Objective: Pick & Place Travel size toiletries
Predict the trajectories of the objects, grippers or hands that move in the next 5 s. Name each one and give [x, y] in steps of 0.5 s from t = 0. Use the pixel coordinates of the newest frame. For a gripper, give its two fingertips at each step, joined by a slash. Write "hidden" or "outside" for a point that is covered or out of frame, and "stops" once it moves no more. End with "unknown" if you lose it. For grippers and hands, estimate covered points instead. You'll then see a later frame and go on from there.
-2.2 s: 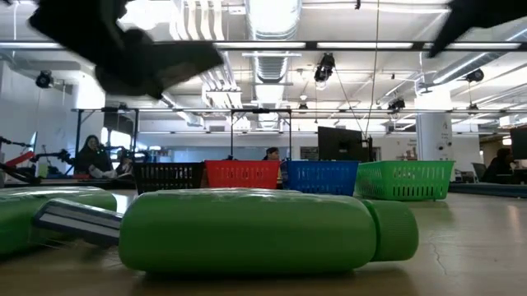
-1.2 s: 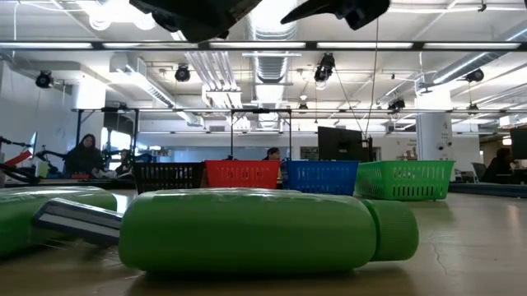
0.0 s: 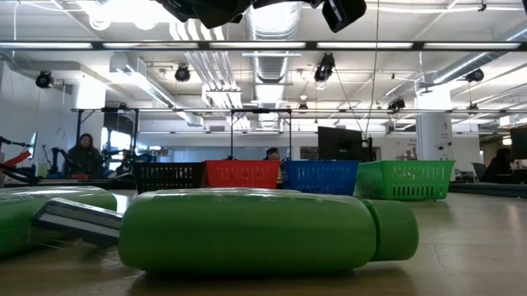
dark grey bottle: [232, 2] [237, 6] [261, 26] [332, 71] [415, 122] [405, 135] [412, 160] [418, 174] stops
robot's left gripper: [235, 17]/[233, 6] [235, 20]/[233, 9] [222, 40]/[217, 33] [180, 81]/[168, 80] [137, 113]/[110, 107] [131, 119]/[104, 112] [137, 116]/[114, 110] [71, 133]/outside outside outside outside
robot's right gripper: outside/[254, 5] outside [253, 5]/[266, 23] [390, 60]/[406, 64] [408, 119]/[423, 120] [394, 129]/[410, 132] [397, 138]/[421, 139] [370, 92]/[396, 98] [382, 81]/[414, 86] [387, 85]/[420, 89] [346, 61]/[379, 80]

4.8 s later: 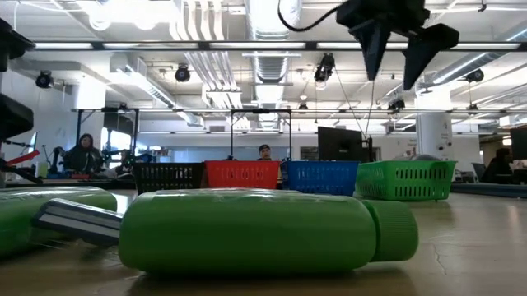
dark grey bottle: hidden [74, 102] [191, 70] [236, 46] [247, 43] [250, 40] [286, 53] [373, 90] [388, 128] [387, 154] [389, 169]
robot's left gripper: outside [65, 132]/[29, 126] [206, 83]/[200, 78] [237, 65]/[233, 60] [242, 65]/[238, 59] [246, 59]/[243, 53] [247, 59]/[245, 51] [205, 70]/[200, 63] [196, 77]/[190, 71] [190, 83]/[180, 78] [103, 132]/[37, 112]
robot's right gripper: [375, 80]/[407, 89] [305, 19]/[336, 52] outside/[290, 42] outside/[274, 49] [242, 4]/[273, 47] [246, 11]/[275, 50] [254, 29]/[275, 54] [385, 76]/[408, 81] [373, 134]/[395, 136] [378, 133]/[410, 133] [381, 107]/[423, 112]

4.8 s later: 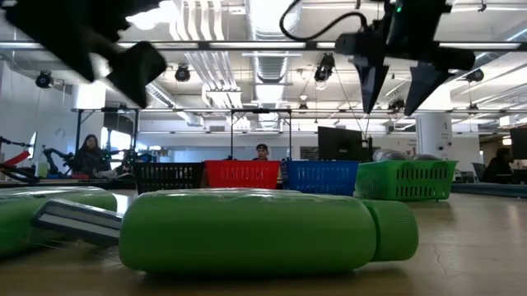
green bottle: [265, 233] [265, 233] [265, 233] [265, 233] [265, 233] [266, 238] [276, 241] stops
green bottle: [245, 213] [245, 213] [245, 213] [245, 213] [245, 213] [245, 213] [245, 213] [276, 141] [251, 75] [240, 10] [239, 18]
robot's left gripper: [149, 100]/[106, 77] [61, 151]/outside [31, 167]/outside [36, 162]/outside [36, 168]/outside [49, 163]/outside [51, 162]/outside [51, 162]/outside [178, 51]/[141, 52] outside/[190, 14] outside/[189, 16]
robot's right gripper: [369, 114]/[405, 116] [383, 59]/[417, 97] [343, 57]/[330, 100] [306, 170]/[272, 162] [283, 178]/[261, 176] [294, 237]/[264, 217] [280, 237]/[266, 226] [293, 151]/[291, 156] [268, 68]/[273, 93] outside/[254, 28] [246, 7]/[254, 35]

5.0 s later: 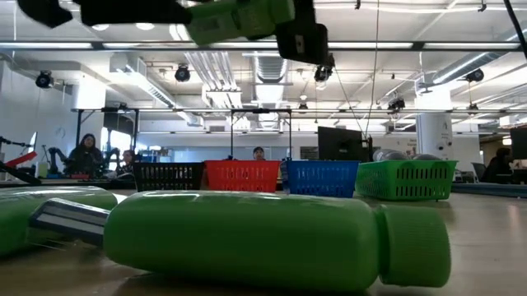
green bottle: [239, 18] [225, 5] [222, 2] [213, 19] [226, 67] [239, 124] [242, 186] stops
green bottle: [35, 219] [35, 219] [35, 219] [35, 219] [35, 219] [35, 219] [35, 219] [35, 219] [35, 219] [25, 217] [7, 215]
blue disposable razor: [97, 224] [97, 224] [97, 224] [97, 224] [97, 224] [97, 224] [97, 224] [97, 224] [97, 224] [102, 223] [109, 223]
robot's left gripper: outside/[189, 16] outside/[207, 5] outside/[208, 5] [209, 19]/[205, 25] [217, 68]/[225, 59] [238, 123]/[247, 115] [231, 154]/[248, 141] [245, 107]/[250, 87] [61, 125]/outside [104, 168]/[13, 193] [63, 230]/outside
robot's right gripper: [246, 7]/[254, 35] outside/[237, 19] outside/[229, 8] outside/[240, 23] [298, 11]/[326, 34] outside/[342, 18] outside/[349, 21] [342, 4]/[365, 34] [377, 56]/[388, 81] [372, 48]/[390, 78] [368, 46]/[386, 76]

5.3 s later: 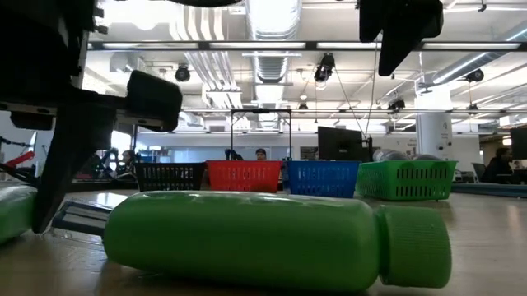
green bottle: [276, 241] [306, 248] [303, 250] [301, 251] [301, 251] [301, 251] [312, 250] [322, 249] [333, 248] [323, 244] [299, 226]
green bottle: [3, 215] [186, 69] [213, 102] [232, 140] [237, 184] stops
blue disposable razor: [109, 223] [138, 217] stops
robot's left gripper: [45, 219]/outside [170, 89]/[164, 79] [213, 99]/[227, 87] [232, 147]/[247, 137] [227, 164]/[250, 149] [231, 57]/[205, 21] [267, 117]/[191, 110] [310, 177]/[215, 190] [268, 230]/[173, 244] [275, 225]/[216, 236] [251, 102]/[246, 101]
robot's right gripper: [368, 46]/[384, 75] [351, 36]/[384, 69] [320, 30]/[361, 59] outside/[354, 22] outside/[358, 24] outside/[365, 28] [362, 5]/[392, 34] outside/[407, 26] [390, 5]/[415, 30] [390, 6]/[419, 34] outside/[414, 16]

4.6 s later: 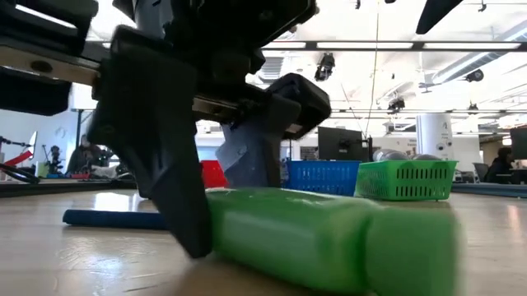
green bottle: [321, 243] [293, 222] [265, 200] [242, 183] stops
blue disposable razor: [137, 217] [135, 217] [133, 216] [132, 216] [132, 216] [132, 216] [132, 216] [129, 217] [214, 122] [300, 26] hidden
robot's left gripper: [268, 220]/[218, 228] [235, 96]/[242, 91] [219, 153]/[234, 143] [235, 143]/[256, 126] [222, 118]/[221, 94] [147, 148]/[121, 134] [146, 210]/[119, 219] [99, 227]/[79, 234] [147, 188]/[146, 188] outside outside
robot's right gripper: [391, 7]/[420, 34] outside/[411, 10] [384, 12]/[407, 28] [389, 22]/[413, 37] [415, 18]/[429, 35] [427, 35]/[439, 48] [426, 36]/[440, 51] [425, 36]/[441, 52] [425, 30]/[436, 47] outside outside

